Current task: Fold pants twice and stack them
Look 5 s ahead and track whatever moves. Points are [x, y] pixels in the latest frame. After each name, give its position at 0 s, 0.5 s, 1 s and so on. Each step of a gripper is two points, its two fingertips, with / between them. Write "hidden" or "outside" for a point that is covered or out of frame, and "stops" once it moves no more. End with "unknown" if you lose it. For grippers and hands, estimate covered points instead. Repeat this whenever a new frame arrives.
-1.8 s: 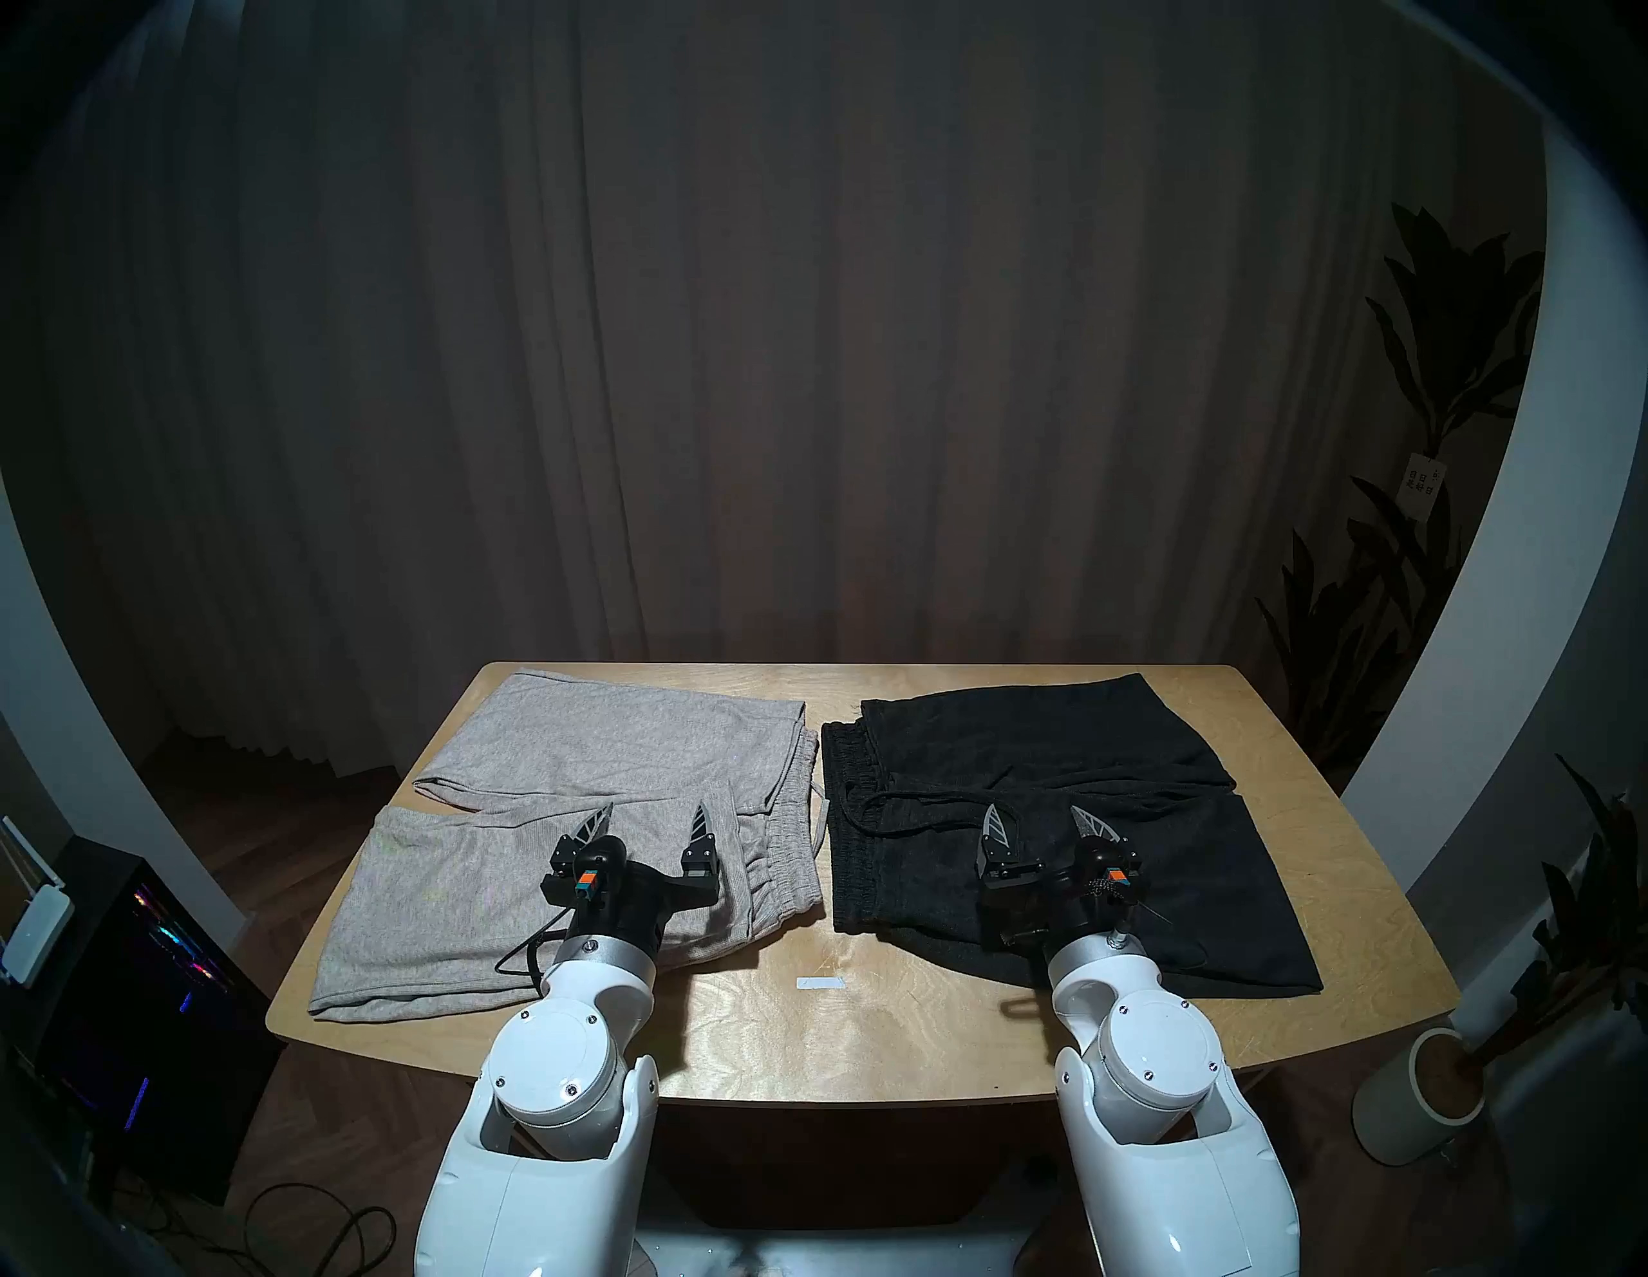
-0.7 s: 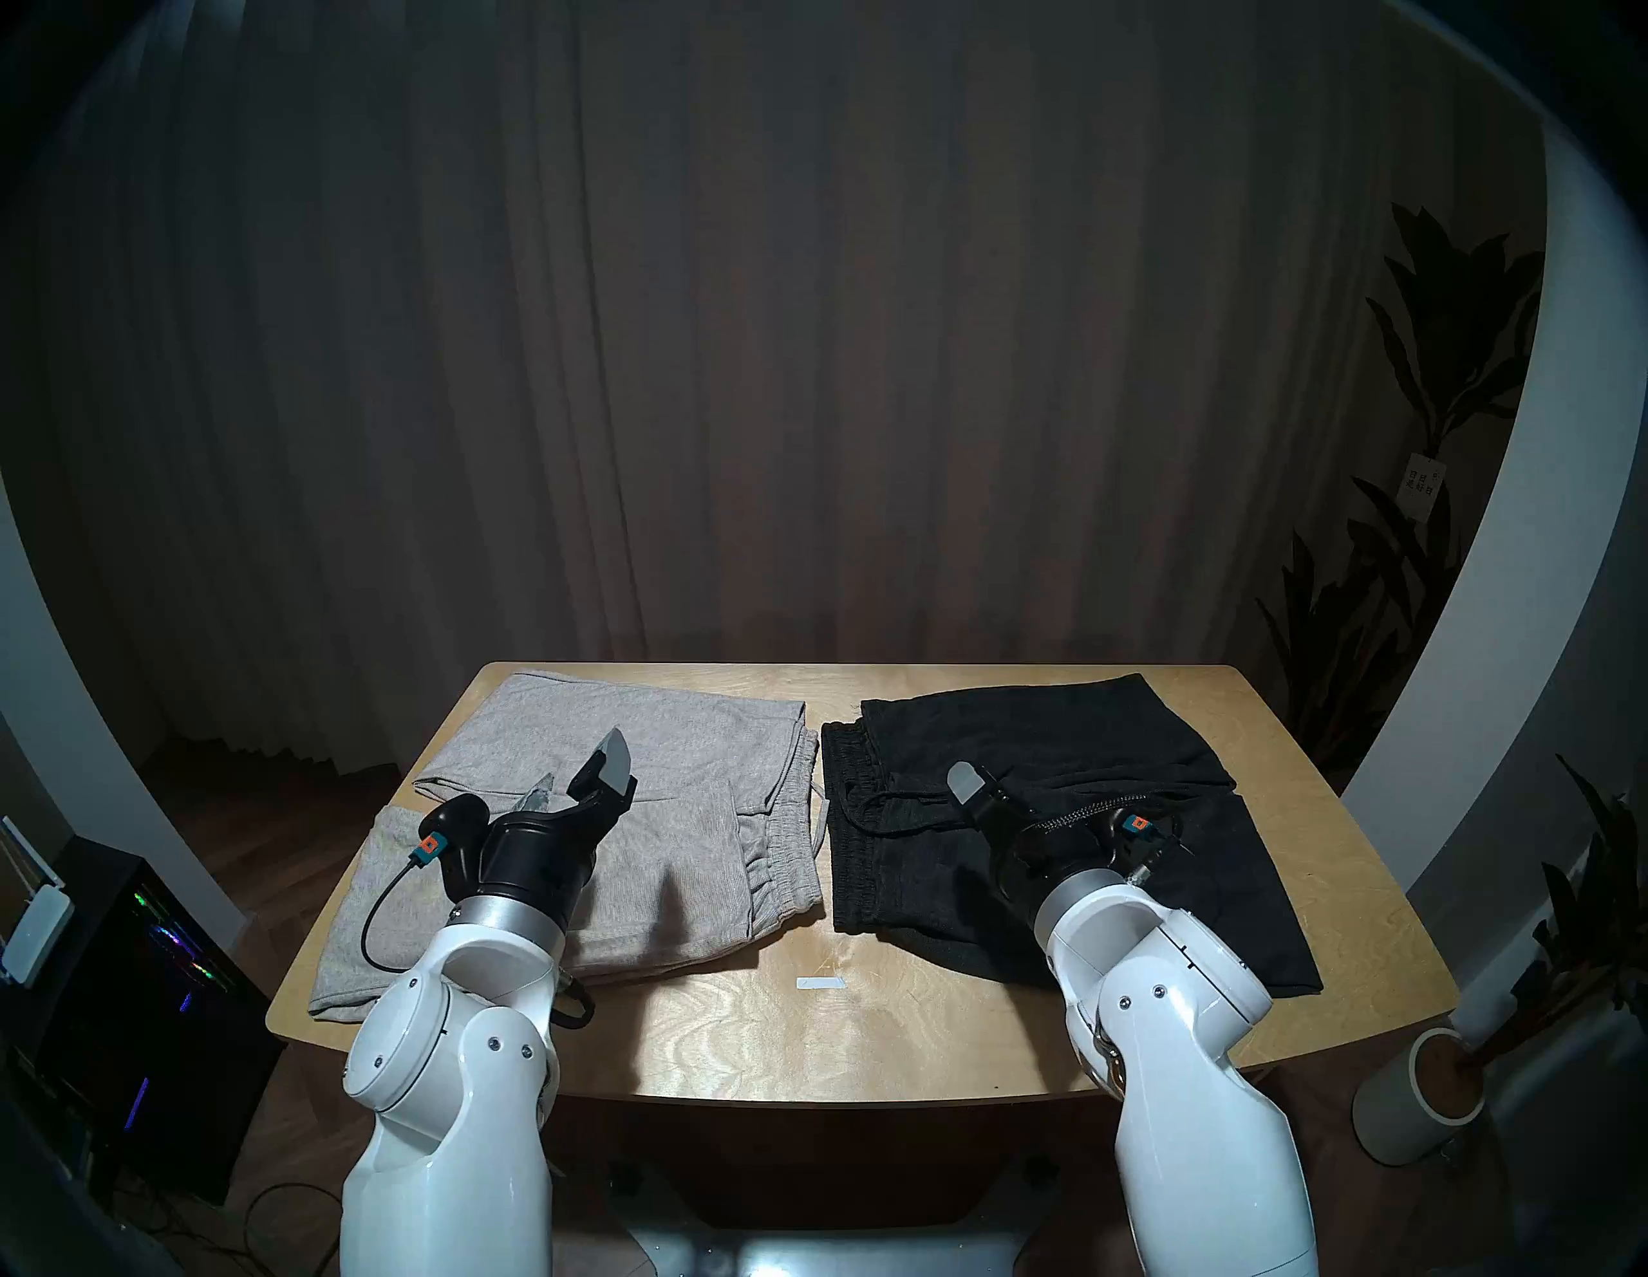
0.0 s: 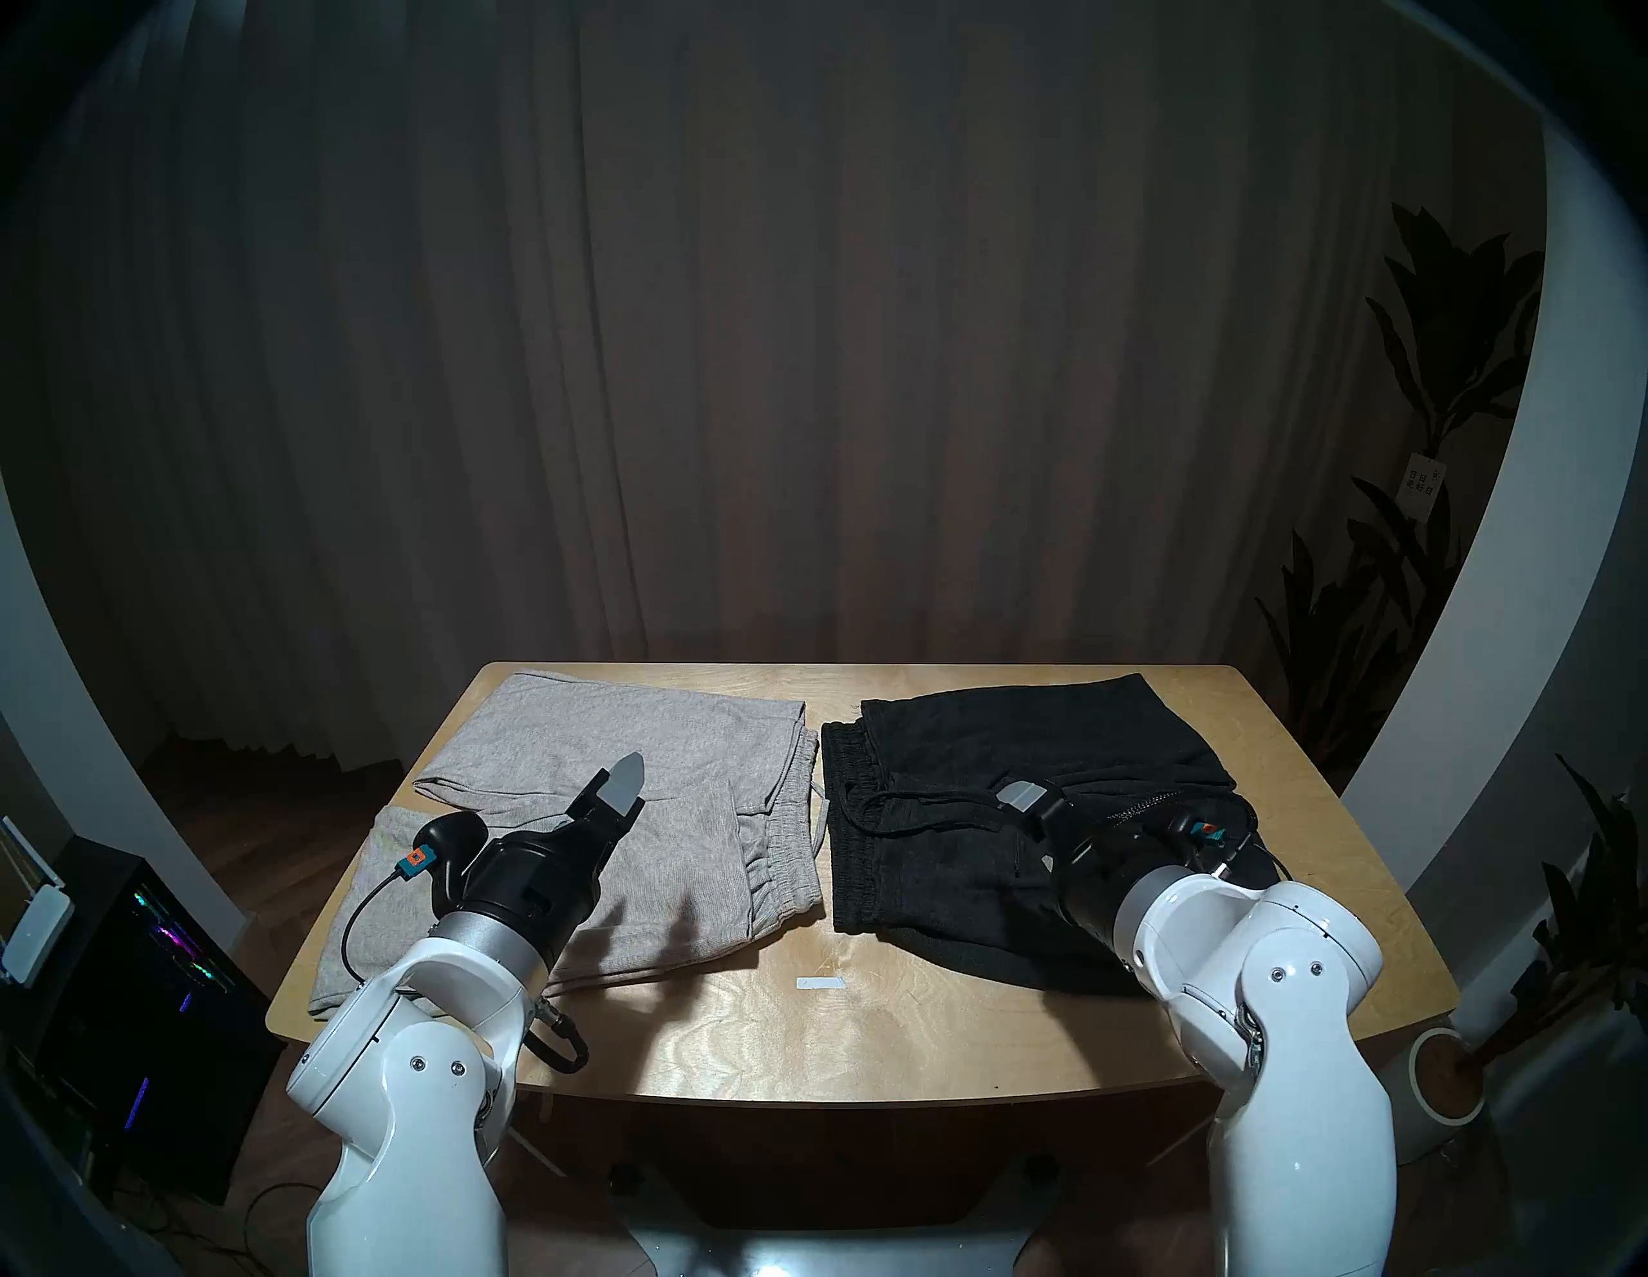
robot's left gripper: [588, 808]/[637, 761] [561, 819]/[611, 768] [441, 880]/[467, 812] [431, 932]/[436, 864] [402, 959]/[406, 888] [401, 962]/[413, 894] [384, 977]/[383, 908] [383, 1003]/[379, 930] [395, 1031]/[392, 957] [376, 1032]/[374, 957] [363, 1026]/[366, 955]
robot's right gripper: [1040, 857]/[999, 795] [966, 858]/[922, 802] [907, 866]/[865, 812] [852, 880]/[821, 823] [855, 897]/[822, 843] [860, 903]/[825, 849] [823, 954]/[800, 880] [813, 978]/[790, 897] [797, 987]/[774, 907] [788, 986]/[766, 905] [767, 980]/[747, 899]

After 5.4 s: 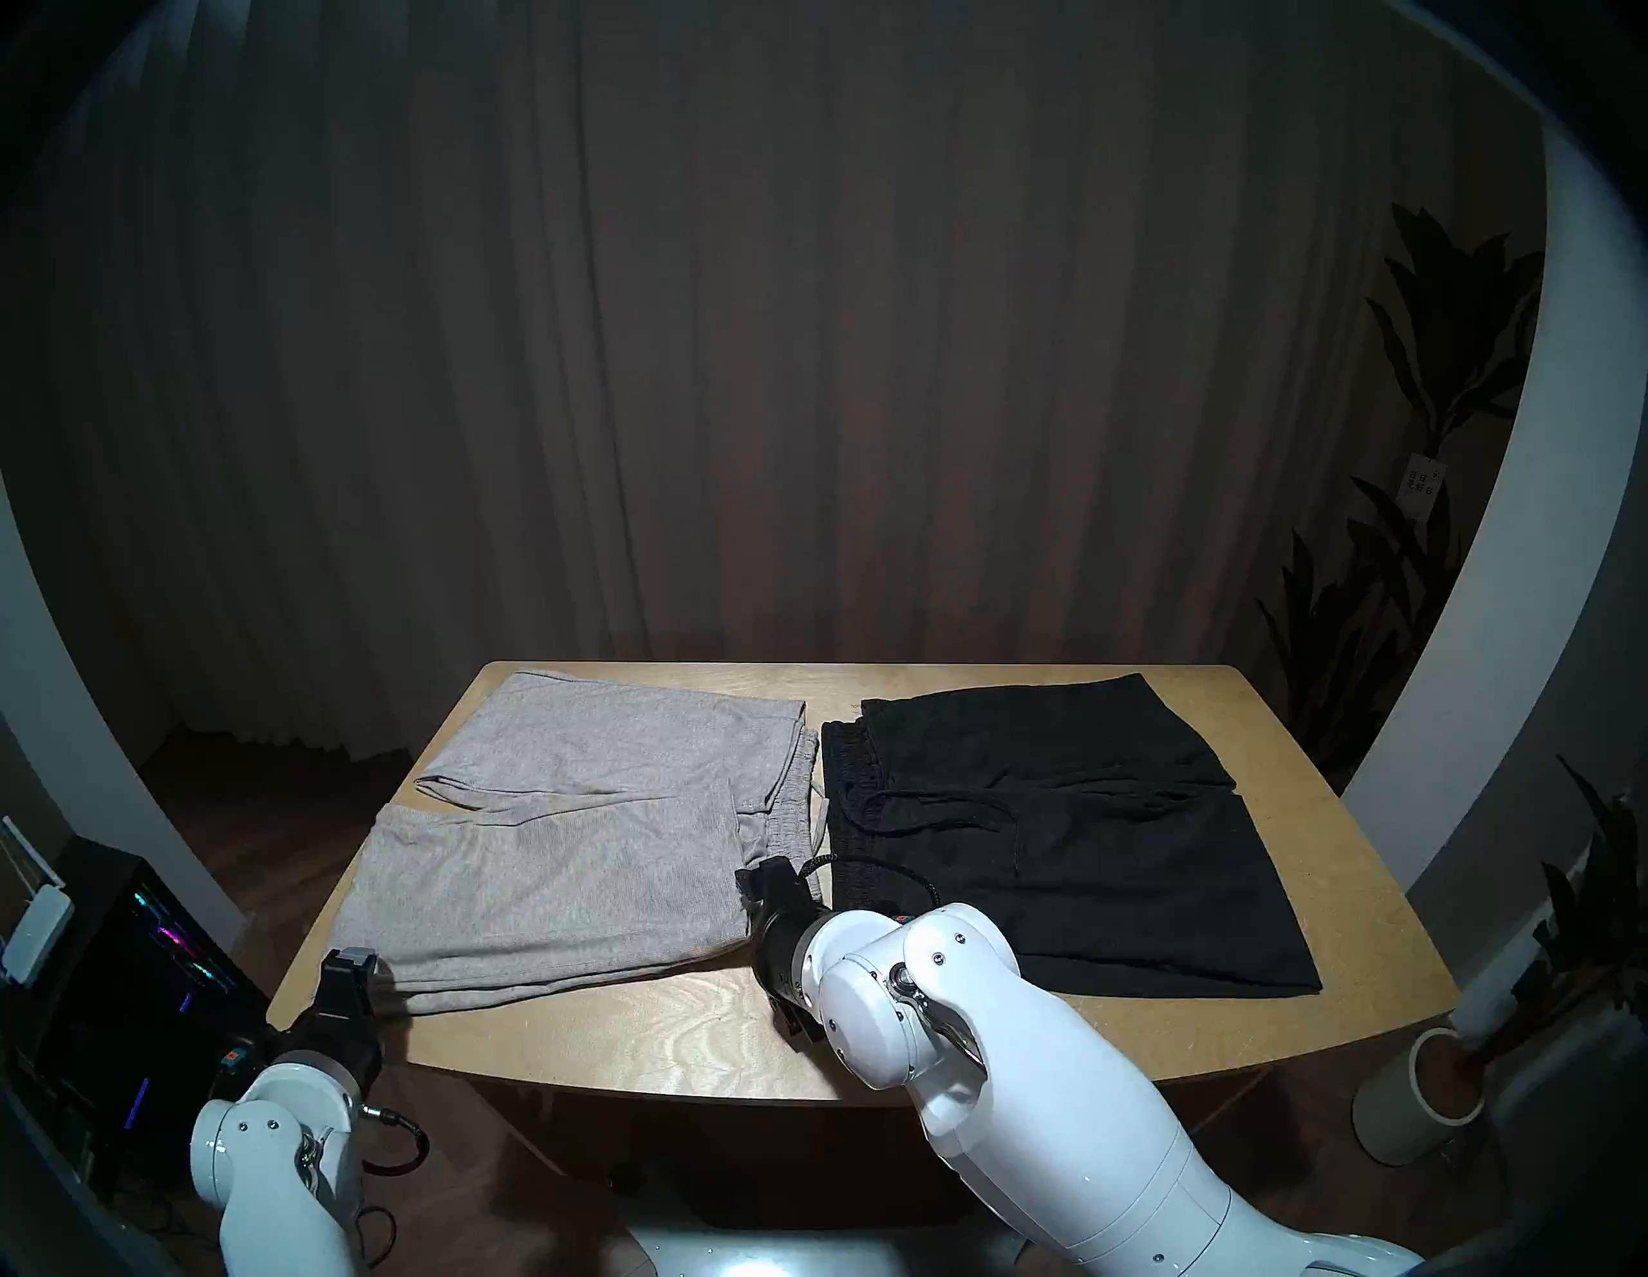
robot's left gripper: [366, 1024]/[372, 957] [370, 1016]/[376, 950] [371, 1014]/[375, 949] [369, 1002]/[372, 941] [406, 990]/[415, 923] [398, 1002]/[412, 933] [380, 1021]/[393, 950] [359, 1022]/[365, 942] [385, 1014]/[389, 931] [392, 1024]/[397, 940] [396, 1020]/[402, 939]

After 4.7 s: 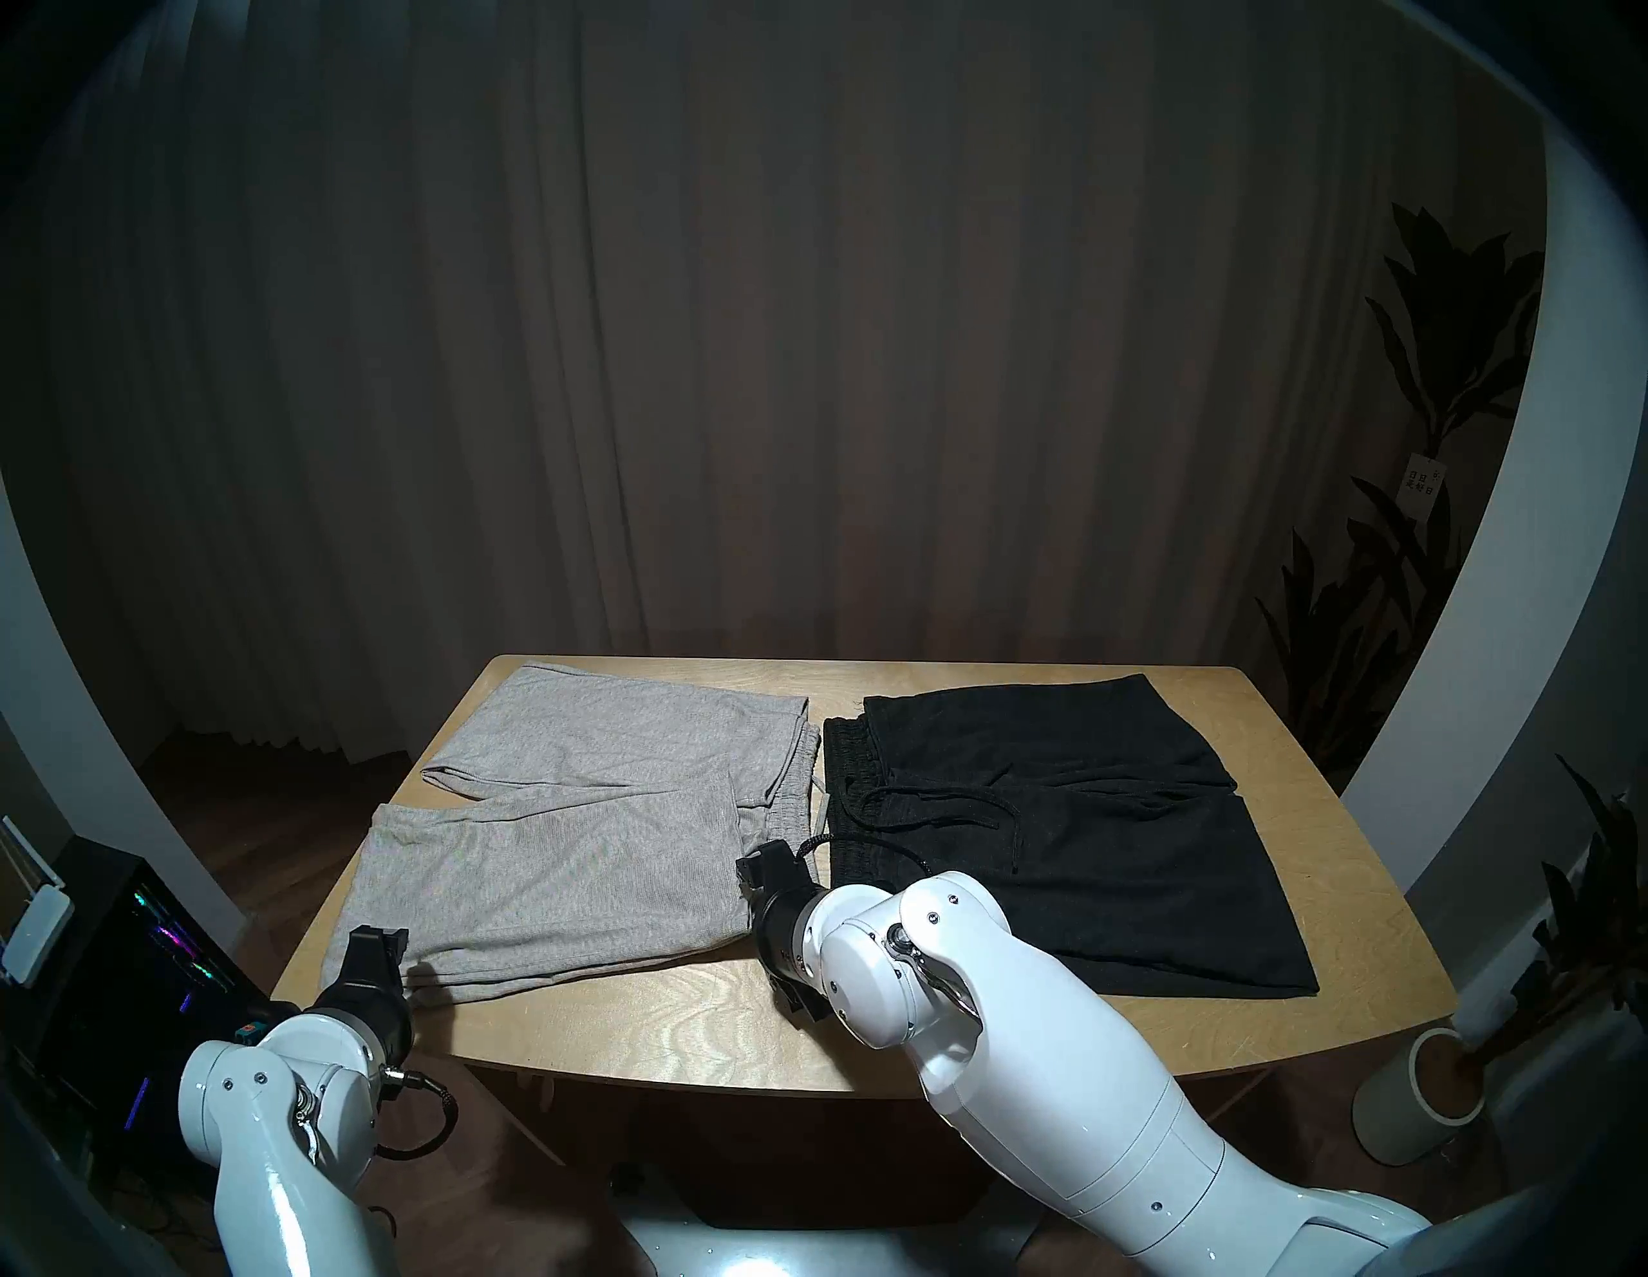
gray shorts: [590, 834] [590, 834] [590, 834] [590, 833] [590, 832] [596, 817] [604, 798] [611, 779] [616, 771] [620, 766] [625, 756]
robot's left gripper: [398, 1028]/[404, 945] [389, 1016]/[395, 936] [380, 1007]/[386, 929] [377, 1005]/[384, 934] [379, 975]/[379, 961] [376, 935]/[377, 933] [386, 869]/[386, 866] [402, 806]/[403, 803] [422, 781]/[422, 779] [436, 747]/[437, 745] [453, 717]/[453, 715]
robot's right gripper: [758, 955]/[738, 883] [758, 957]/[737, 885] [749, 955]/[729, 883] [741, 952]/[722, 880] [734, 936]/[726, 905] [739, 922]/[738, 919] [746, 890]/[745, 887] [747, 845]/[747, 843] [747, 827]/[747, 825] [749, 792]/[749, 790] [755, 761]/[754, 759]

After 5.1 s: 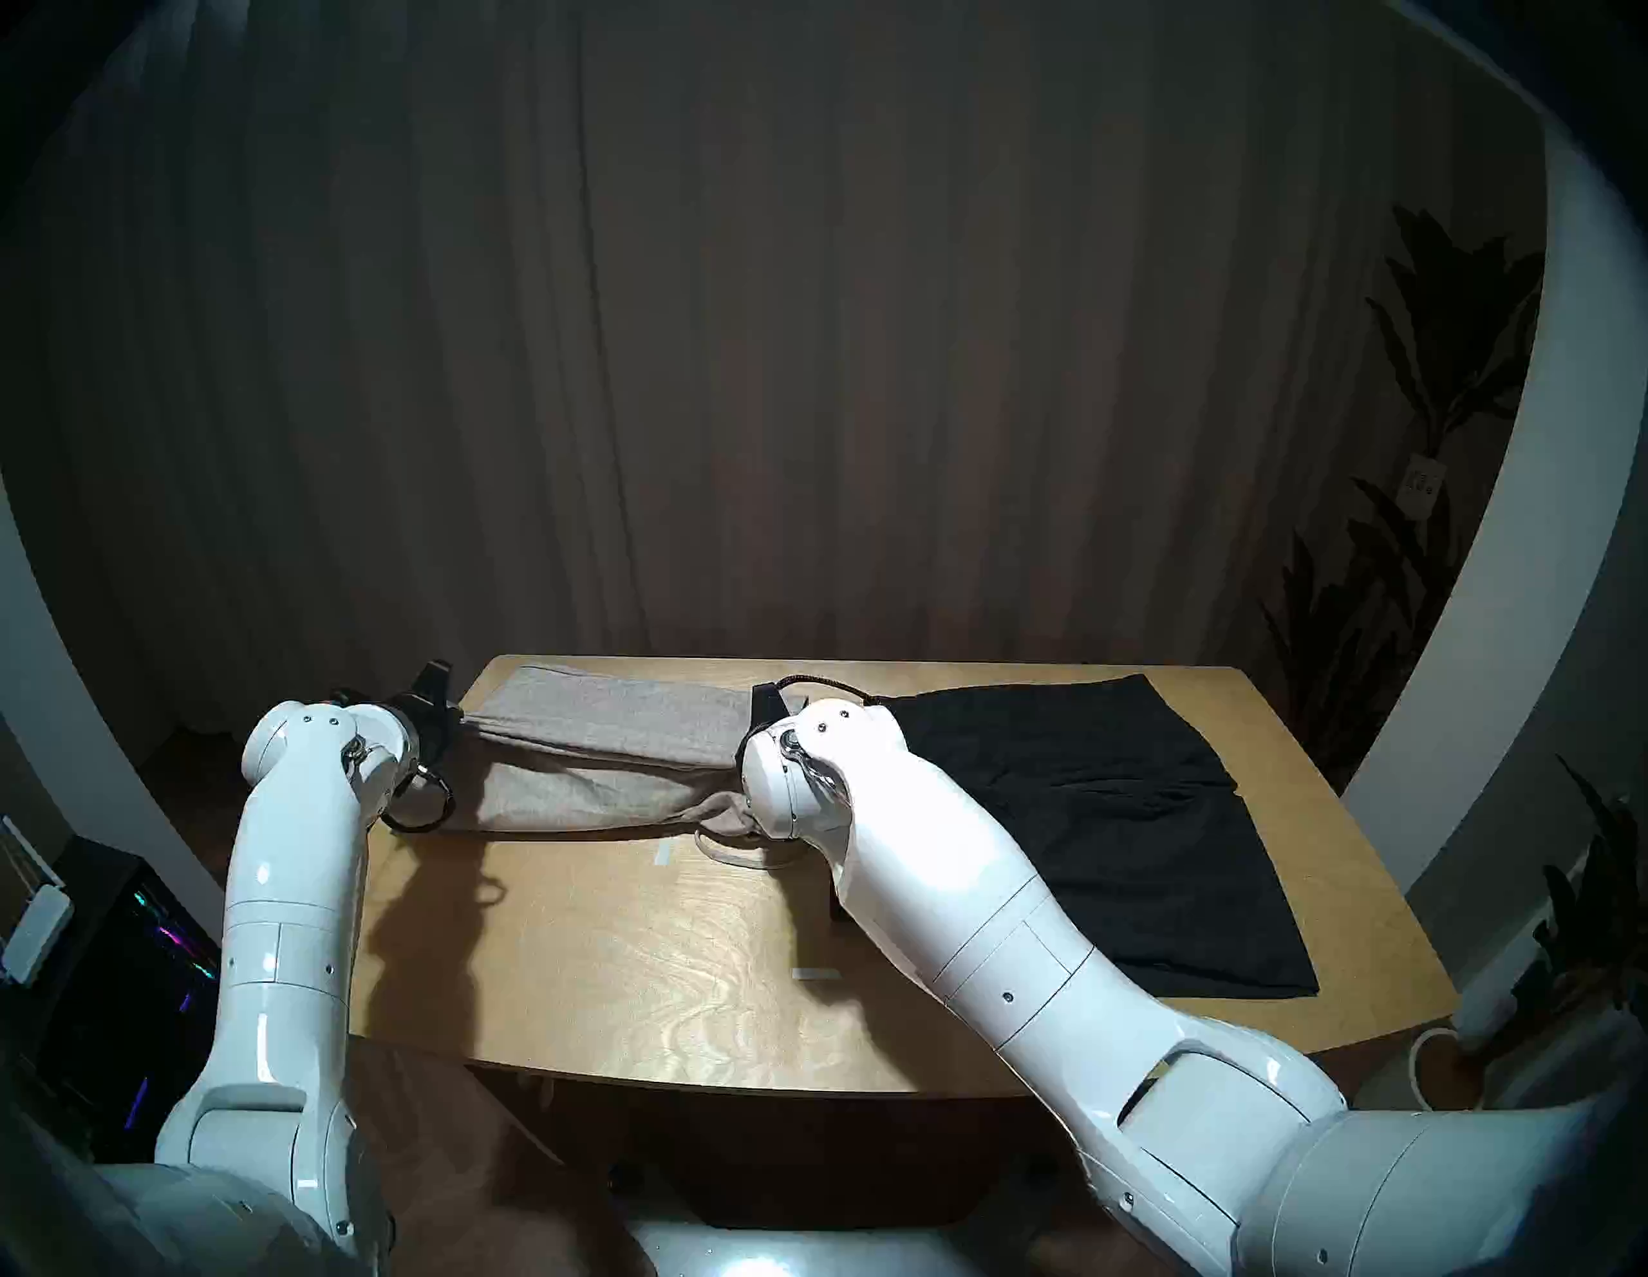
robot's left gripper: [456, 711]/[457, 709] [473, 699]/[473, 697] [482, 678]/[483, 676] [492, 665]/[494, 663] [504, 665]/[505, 663] [519, 660]/[520, 659] [527, 654]/[528, 653] [523, 652]/[526, 648] [509, 664]/[552, 622] [504, 673]/[548, 632] [487, 695]/[530, 653]
robot's right gripper: [756, 757]/[756, 754] [762, 746]/[762, 744] [765, 732]/[765, 730] [772, 715]/[771, 713] [779, 711]/[779, 709] [790, 709]/[789, 707] [796, 704]/[796, 702] [811, 725]/[796, 663] stops

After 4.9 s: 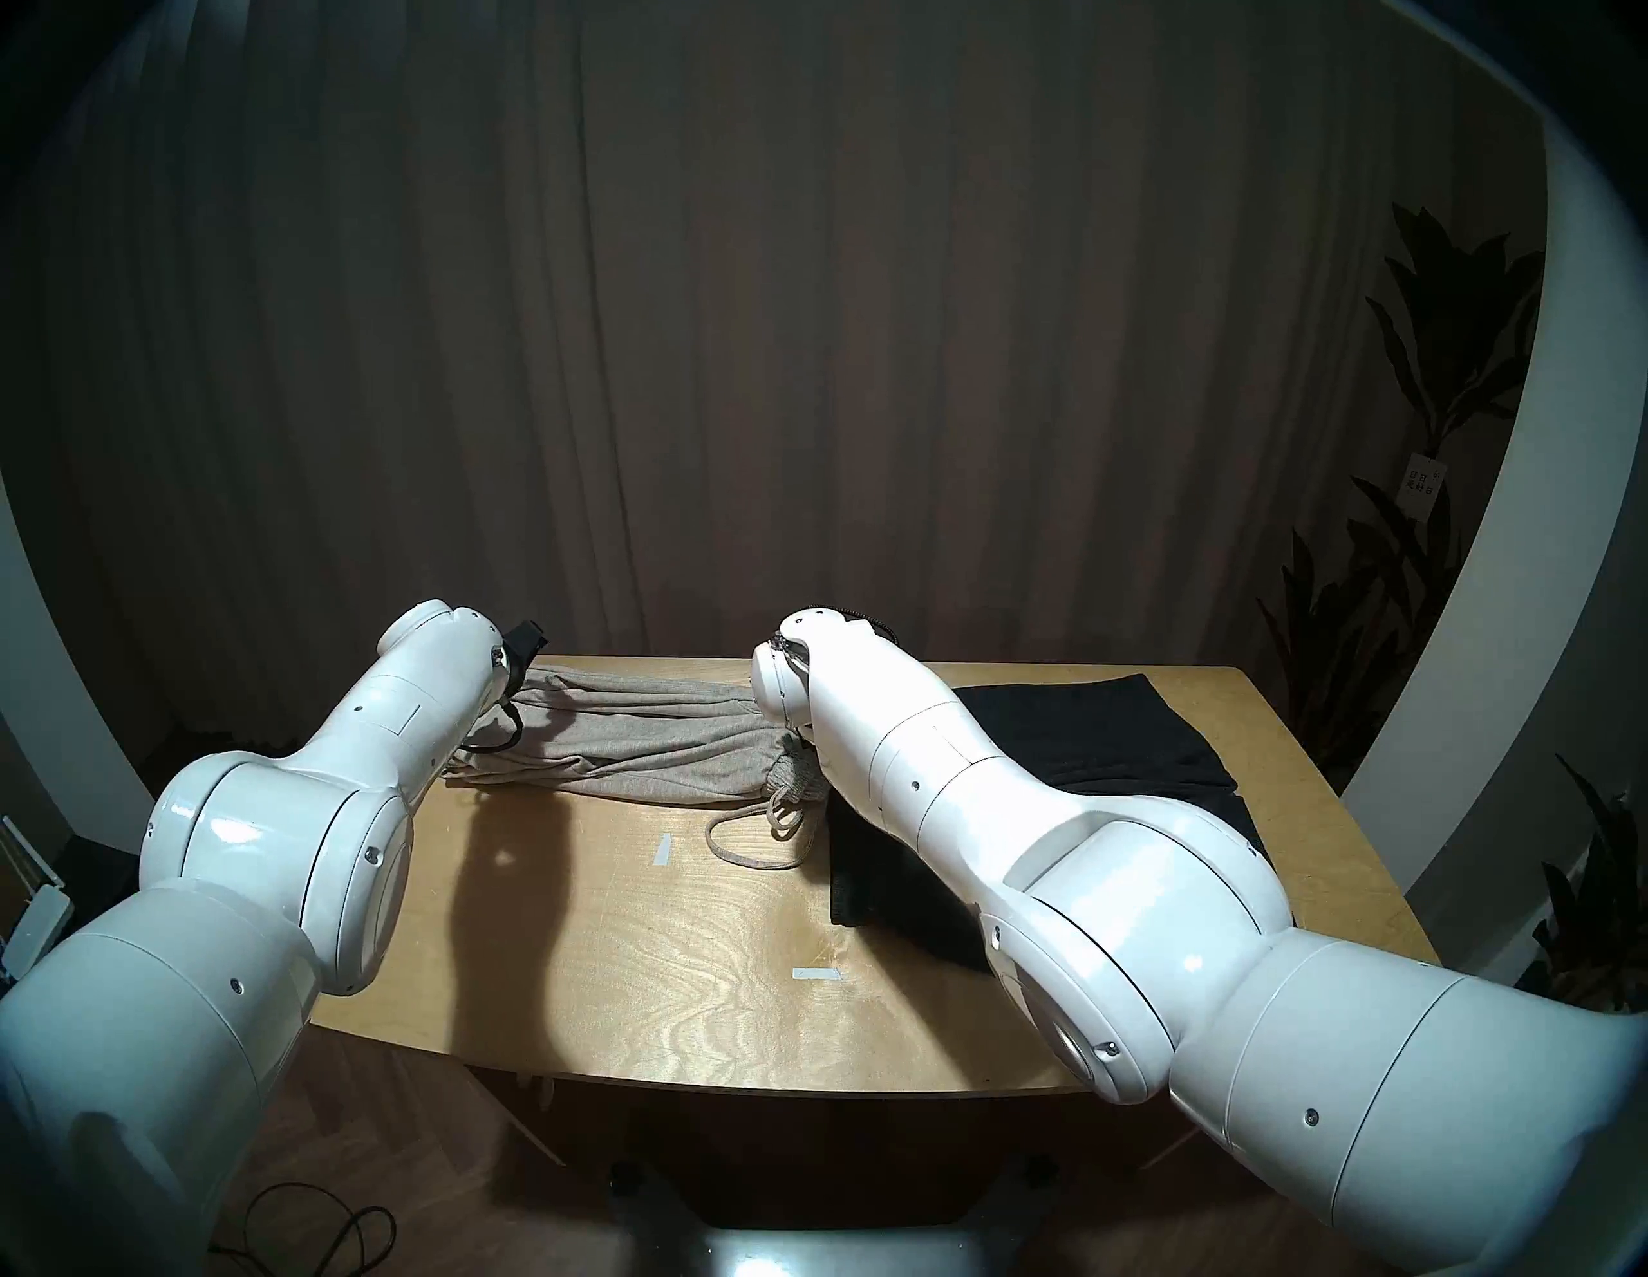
robot's left gripper: [488, 693]/[533, 651] [494, 690]/[535, 645] [518, 682]/[556, 636] [491, 685]/[526, 637] [439, 680]/[464, 628] [421, 660]/[437, 609] [423, 679]/[435, 630] [425, 693]/[435, 646] [436, 692]/[446, 649] [437, 696]/[449, 654] [428, 733]/[443, 691]
robot's right gripper: [803, 715]/[790, 653] [798, 719]/[786, 657] [791, 722]/[779, 660] [786, 696]/[773, 633] [788, 670]/[770, 609] [780, 612]/[753, 554] [807, 625]/[782, 568] [829, 619]/[808, 563] [861, 619]/[832, 569] [903, 598]/[861, 561] [930, 609]/[880, 586]

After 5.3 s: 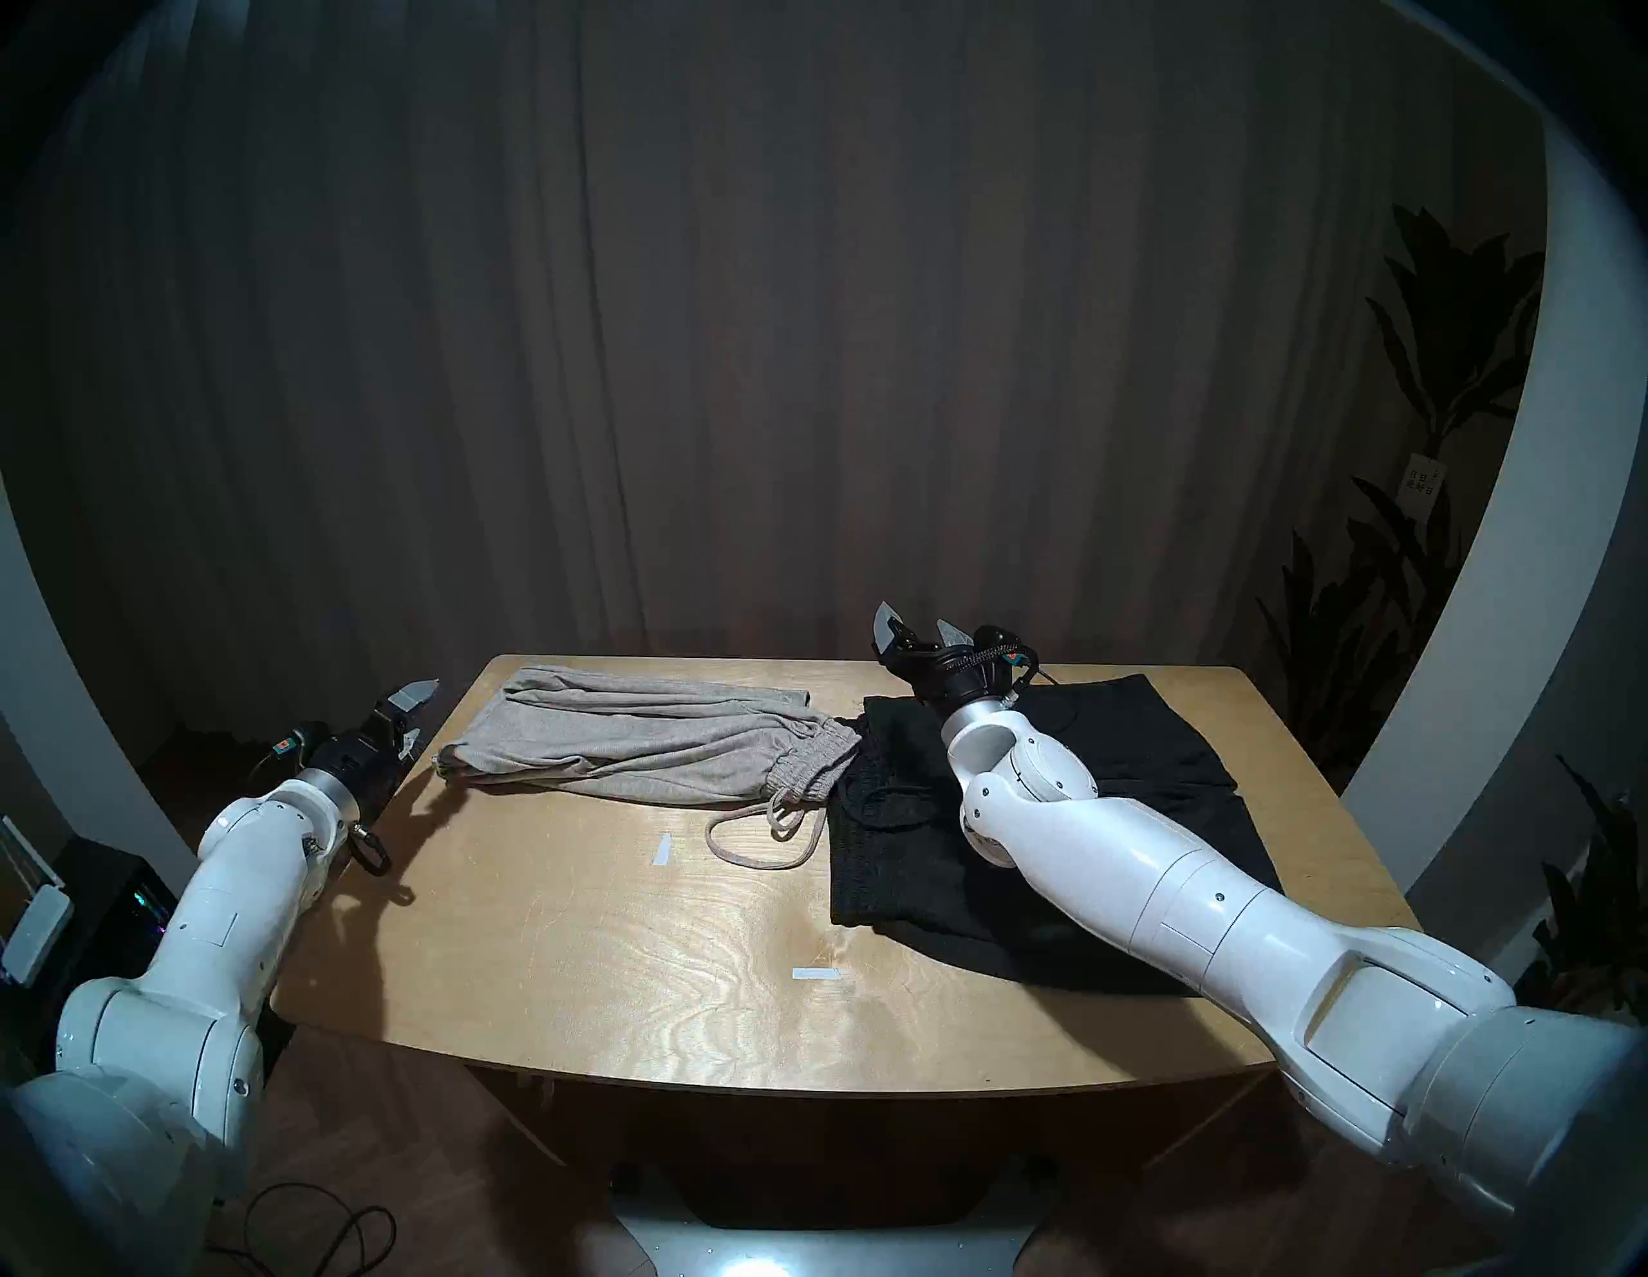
robot's left gripper: [417, 728]/[434, 686] [403, 727]/[421, 682] [406, 740]/[425, 693] [411, 749]/[431, 700] [416, 757]/[440, 707] [434, 776]/[461, 725] [429, 788]/[461, 735] [412, 800]/[441, 742] [387, 787]/[409, 726] [410, 814]/[432, 758] [422, 813]/[446, 759]
robot's right gripper: [935, 619]/[883, 602] [948, 626]/[893, 617] [963, 625]/[906, 622] [971, 625]/[913, 626] [978, 625]/[919, 628] [989, 624]/[928, 629] [997, 623]/[934, 629] [1013, 624]/[946, 629] [1035, 638]/[964, 638] [1036, 676]/[969, 669] [1003, 649]/[941, 652]

